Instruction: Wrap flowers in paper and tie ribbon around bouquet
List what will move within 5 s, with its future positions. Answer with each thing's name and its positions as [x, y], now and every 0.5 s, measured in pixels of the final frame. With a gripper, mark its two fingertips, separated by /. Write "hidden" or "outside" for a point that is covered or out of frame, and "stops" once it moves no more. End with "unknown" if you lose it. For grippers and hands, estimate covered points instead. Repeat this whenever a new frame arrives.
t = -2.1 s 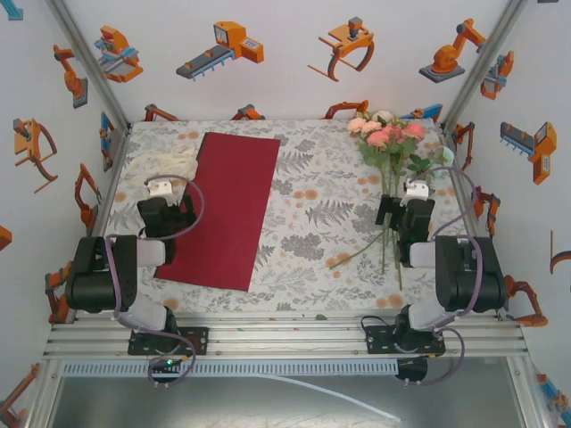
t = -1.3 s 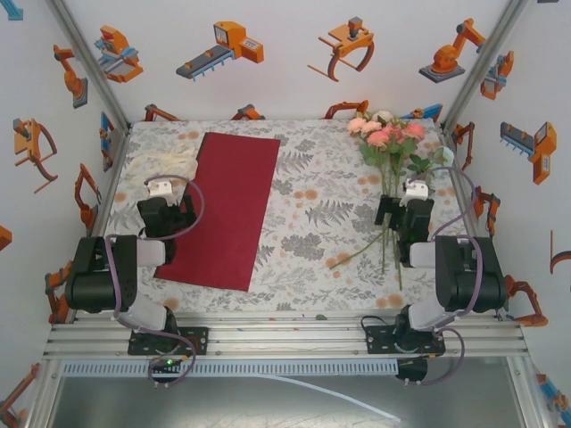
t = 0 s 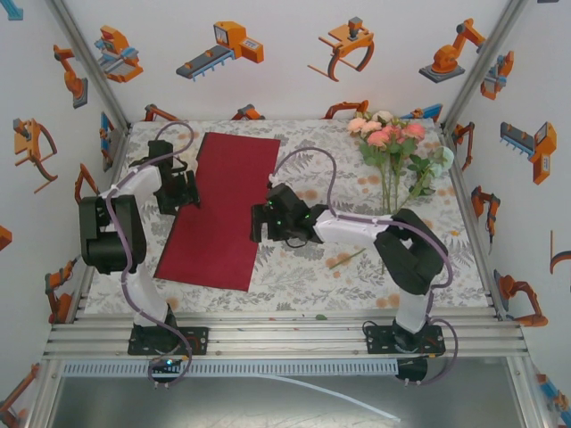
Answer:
red and brown wrapping paper: [223, 210] [223, 210] [223, 207] [223, 207] [223, 207] [225, 201] [227, 198] [227, 198] [227, 198] [229, 199] [234, 200]
robot's left gripper: [175, 200]/[194, 195] [178, 199]/[197, 195] [201, 203]/[211, 199] [166, 209]/[179, 200] [135, 243]/[149, 223] [138, 248]/[152, 228] [158, 243]/[169, 228] [172, 233]/[172, 233] [207, 192]/[207, 192] [207, 194]/[210, 192] [169, 226]/[176, 219]
robot's right gripper: [255, 222]/[278, 221] [254, 222]/[262, 221] [265, 216]/[271, 215] [234, 248]/[247, 231] [207, 276]/[214, 255] [212, 267]/[216, 258] [219, 260]/[219, 260] [222, 263]/[228, 252] [234, 212]/[253, 199] [220, 209]/[221, 209] [247, 213]/[247, 213]

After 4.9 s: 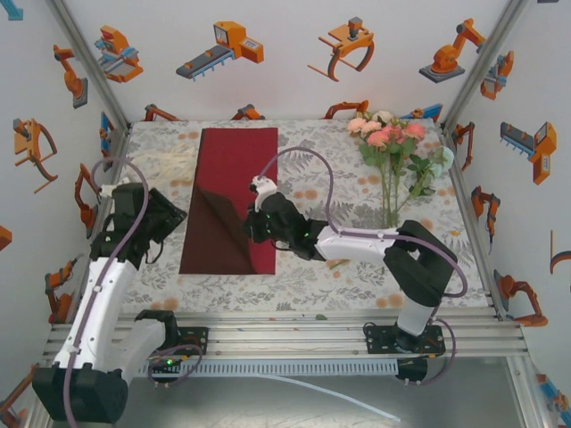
red and brown wrapping paper: [234, 201] [236, 198] [255, 197] [281, 192] [280, 197] [280, 198] [281, 199] [276, 198] [271, 198] [271, 198] [272, 203]
robot's left gripper: [158, 214]/[170, 202] [188, 244]/[189, 243] [189, 236]/[189, 236] [181, 233]/[184, 230] [194, 224]/[198, 220] [210, 231]/[210, 231] [208, 231]/[208, 231] [188, 218]/[189, 218] [203, 221]/[203, 221] [202, 228]/[202, 228] [191, 214]/[191, 214]
robot's right gripper: [243, 214]/[243, 214] [261, 203]/[261, 203] [323, 212]/[323, 212] [351, 247]/[366, 251] [363, 218]/[379, 222] [354, 221]/[354, 221] [356, 234]/[356, 234] [320, 270]/[320, 270] [348, 200]/[348, 200] [344, 201]/[344, 201] [334, 224]/[334, 224]

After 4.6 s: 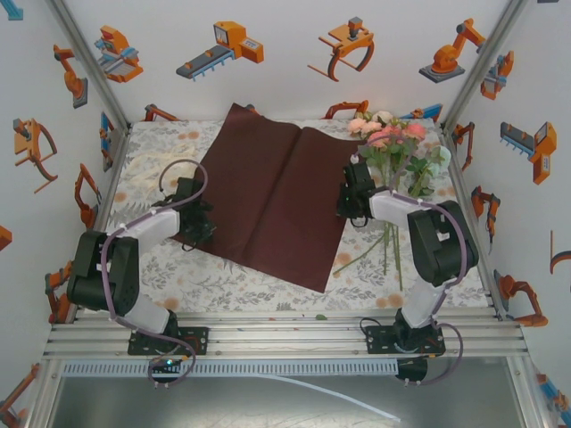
red and brown wrapping paper: [271, 198] [273, 205] [274, 211] [273, 212] [273, 213] [273, 213] [273, 213] [273, 213] [273, 213] [274, 215] [277, 218]
coral pink rose stem: [385, 174] [385, 174] [385, 174] [385, 174] [385, 174] [385, 174] [388, 172] [372, 132] [335, 99] [253, 128] [255, 147]
robot's left gripper: [201, 226]/[201, 226] [190, 211]/[190, 211] [192, 212]/[192, 211] [228, 227]/[229, 227] [216, 222]/[220, 220] [232, 217]/[245, 215] [228, 219]/[250, 217] [217, 217]/[244, 217] [194, 211]/[226, 210] [194, 218]/[225, 216] [199, 221]/[229, 219]
robot's right gripper: [343, 202]/[343, 202] [327, 236]/[327, 236] [344, 207]/[344, 207] [353, 207]/[353, 207] [384, 184]/[390, 187] [393, 166]/[402, 169] [388, 169]/[392, 170] [400, 149]/[403, 149] [336, 85]/[339, 85] [253, 127]/[255, 127] [256, 133]/[262, 133]

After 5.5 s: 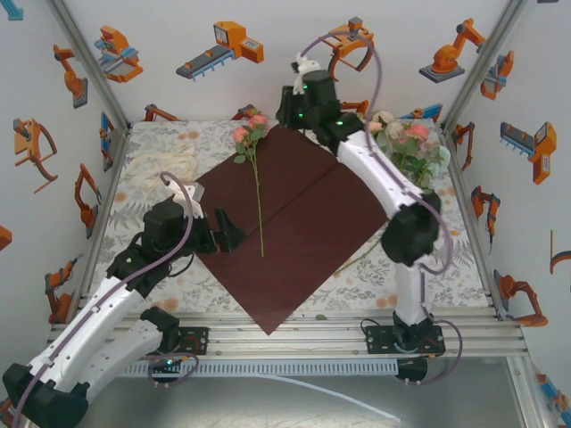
pale blue flower stem: [413, 193] [413, 193] [413, 193] [421, 181] [395, 144] [324, 119] [268, 139] [269, 147] [269, 152] stops
robot's left gripper: [211, 217]/[238, 218] [232, 215]/[253, 221] [235, 216]/[256, 224] [234, 216]/[256, 223] [210, 218]/[238, 218] [191, 225]/[222, 218] [188, 226]/[219, 219] [192, 227]/[222, 220] [225, 218]/[248, 216] [251, 217]/[273, 225] [245, 219]/[270, 229]
robot's right gripper: [281, 101]/[291, 101] [402, 164]/[413, 169] [409, 195]/[417, 201] [418, 191]/[419, 192] [425, 138]/[425, 138] [309, 117]/[309, 117] [274, 144]/[274, 144] [272, 143]/[282, 144] [334, 123]/[349, 123] [413, 171]/[425, 176] [404, 172]/[411, 175]

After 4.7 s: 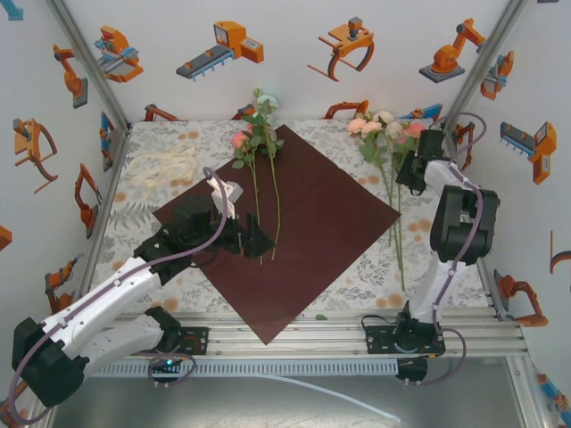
pink rose stem: [402, 176] [402, 176] [367, 163] [332, 151] [296, 139] [287, 157] [289, 162] stops
peach flower stem: [376, 160] [376, 160] [376, 160] [376, 160] [376, 160] [376, 160] [376, 160] [375, 160] [373, 160] [371, 160] [371, 134]
robot's left gripper: [248, 218]/[271, 227] [245, 218]/[270, 228] [233, 217]/[259, 226] [213, 215]/[244, 222] [208, 218]/[239, 224] [207, 219]/[238, 225] [223, 221]/[249, 230] [261, 225]/[283, 239] [268, 224]/[291, 241] [268, 221]/[291, 239] [230, 208]/[261, 217]
robot's right gripper: [406, 172]/[417, 176] [404, 175]/[410, 178] [415, 169]/[417, 169] [386, 125]/[388, 126] [298, 132]/[300, 133] [284, 148]/[291, 150] [303, 125]/[315, 127] [376, 141]/[390, 141] [377, 156]/[389, 156] [374, 162]/[381, 162] [383, 142]/[383, 142]

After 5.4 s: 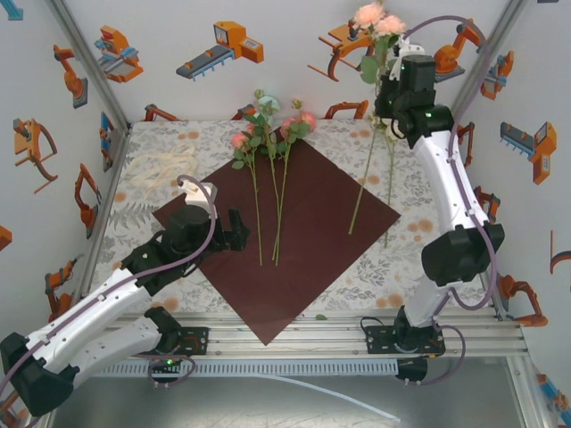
peach flower stem: [375, 82] [302, 130] [286, 149] stops
white flower stem: [389, 155] [389, 155] [389, 155] [389, 155] [389, 155] [389, 155] [389, 155] [393, 140] [377, 119] [290, 128] [268, 146]
robot's left gripper: [210, 212]/[242, 214] [211, 215]/[243, 216] [210, 216]/[242, 217] [212, 217]/[243, 218] [250, 216]/[272, 227] [267, 219]/[285, 236] [264, 218]/[284, 236] [255, 214]/[277, 231] [212, 211]/[244, 216] [199, 219]/[231, 220] [194, 223]/[227, 223]
robot's right gripper: [384, 88]/[384, 88] [312, 128]/[312, 128] [292, 148]/[295, 149] [294, 138]/[306, 140] [376, 123]/[390, 126] [391, 154]/[402, 158] [393, 157]/[399, 159] [396, 160]/[396, 160] [394, 113]/[394, 113] [289, 137]/[289, 137] [274, 152]/[278, 153]

